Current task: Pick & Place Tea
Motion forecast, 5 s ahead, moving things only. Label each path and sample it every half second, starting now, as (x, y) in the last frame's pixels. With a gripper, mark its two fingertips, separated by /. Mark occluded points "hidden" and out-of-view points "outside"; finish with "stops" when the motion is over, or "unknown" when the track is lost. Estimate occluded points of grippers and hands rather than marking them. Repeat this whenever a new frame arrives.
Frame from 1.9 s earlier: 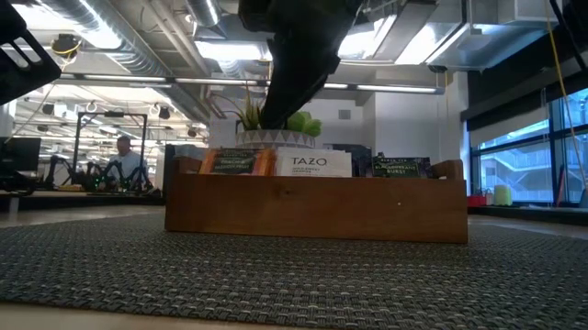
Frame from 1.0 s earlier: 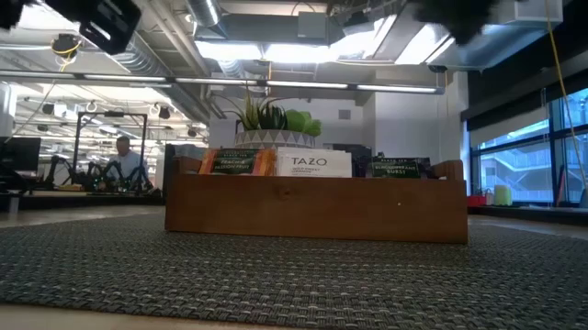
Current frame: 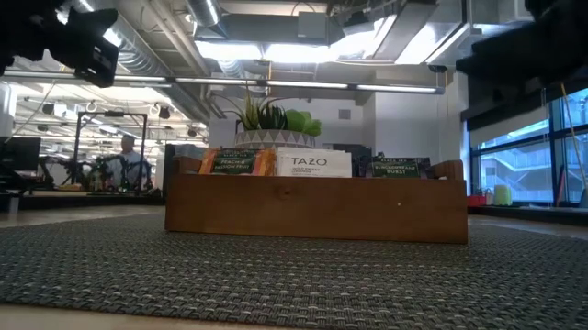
wooden tea box: (316, 204) (316, 204) (316, 204) (316, 204) (316, 204) (310, 204) (299, 204) (293, 204) stops
robot's left gripper: (113, 10)/outside (136, 47)/(115, 28) (156, 64)/(148, 49) (216, 71)/(214, 59) (240, 93)/(235, 82) (240, 94)/(235, 83) (235, 103)/(230, 92) stops
robot's right gripper: (475, 30)/(459, 48) (461, 46)/(450, 66) (450, 37)/(442, 57) (413, 81)/(409, 97) (390, 122)/(388, 135) (359, 182)/(358, 189) (352, 217)/(346, 217) (362, 227)/(358, 226) (360, 227)/(359, 227) (355, 223)/(355, 223) (356, 212)/(356, 211)

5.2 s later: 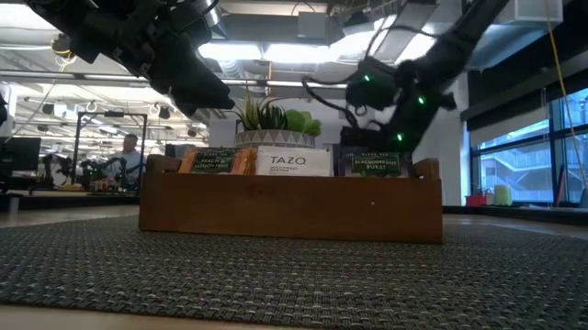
gray woven placemat: (294, 268) (294, 268) (294, 268) (294, 268) (294, 268) (294, 268) (294, 268) (296, 266) (302, 263) stops
robot's left gripper: (235, 104)/(230, 92) (232, 106)/(229, 94) (233, 107)/(229, 95) (233, 107)/(230, 95) (233, 107)/(230, 94) (233, 107)/(230, 95) (237, 97)/(234, 83) (255, 117)/(250, 106) (304, 138)/(302, 131) (348, 75)/(351, 66) (370, 92)/(374, 90)
robot's right gripper: (357, 206)/(357, 206) (354, 141)/(354, 141) (367, 144)/(368, 149) (365, 176)/(375, 186) (361, 210)/(371, 211) (373, 221)/(376, 221) (373, 222)/(373, 222) (370, 221)/(370, 221) (376, 223)/(376, 223) (414, 215)/(414, 215) (415, 211)/(415, 211)

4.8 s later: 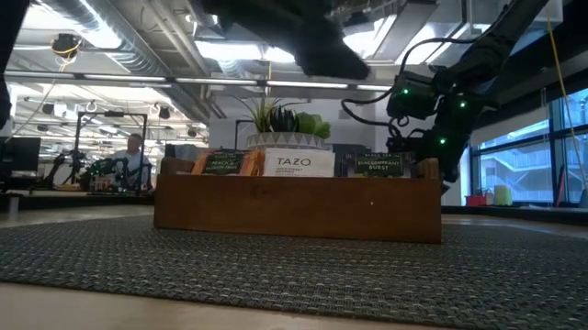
orange peach tea packet: hidden hidden hidden hidden hidden hidden hidden hidden hidden (373, 88) (319, 112)
robot's left gripper: (362, 69)/(366, 64) (383, 136)/(389, 137) (380, 178)/(386, 183) (373, 208)/(380, 216) (374, 211)/(381, 218) (374, 212)/(381, 218) (374, 212)/(381, 218) (374, 206)/(382, 212) (374, 130)/(383, 130) (308, 24)/(314, 14) (231, 26)/(234, 10)
robot's right gripper: (416, 212)/(416, 212) (414, 211)/(415, 211) (408, 208)/(409, 209) (405, 207)/(405, 207) (404, 205)/(409, 209) (406, 210)/(413, 214) (409, 220)/(411, 221) (410, 215)/(410, 215) (411, 177)/(411, 177) (388, 53)/(388, 53) (289, 1)/(289, 1)

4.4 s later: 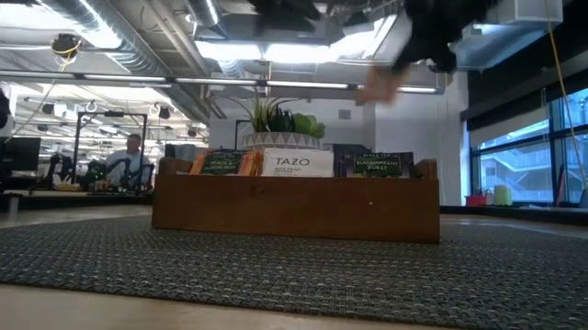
orange peach tea packet: (380, 85) (326, 109) (273, 133) (219, 157) (219, 150) (217, 155) (216, 160) (213, 177) stops
robot's left gripper: (321, 30)/(327, 21) (237, 25)/(240, 10) (218, 41)/(219, 27) (213, 48)/(215, 34) (213, 48)/(215, 35) (213, 49)/(215, 35) (213, 49)/(215, 36) (213, 49)/(215, 36) (212, 51)/(214, 37) (190, 67)/(189, 49) (174, 172)/(175, 163)
robot's right gripper: (396, 71)/(396, 71) outside (244, 78)/(244, 78) (238, 131)/(238, 131) (237, 124)/(237, 124) (236, 115)/(236, 115) (226, 128)/(228, 128) (222, 149)/(224, 149) (240, 122)/(248, 126) (362, 66)/(363, 79) (495, 185)/(491, 189)

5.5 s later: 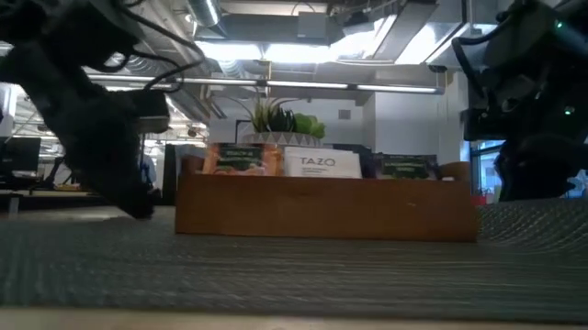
orange peach tea packet: (233, 179) (222, 178) (211, 177) stops
wooden tea box: (325, 204) (312, 204) (299, 204) stops
gray woven placemat: (310, 262) (303, 267) (295, 271) stops
robot's left gripper: (148, 230)/(151, 227) (116, 233)/(119, 231) (120, 224)/(124, 224) (153, 115)/(153, 98) (186, 20)/outside (166, 35)/(158, 16) (145, 51)/(136, 34) (144, 59)/(135, 44) stops
robot's right gripper: (508, 228)/(505, 225) (503, 225)/(500, 221) (506, 223)/(502, 220) (467, 116)/(462, 125) outside outside/(563, 11) outside/(547, 8) outside/(537, 17) (549, 20)/(523, 33) stops

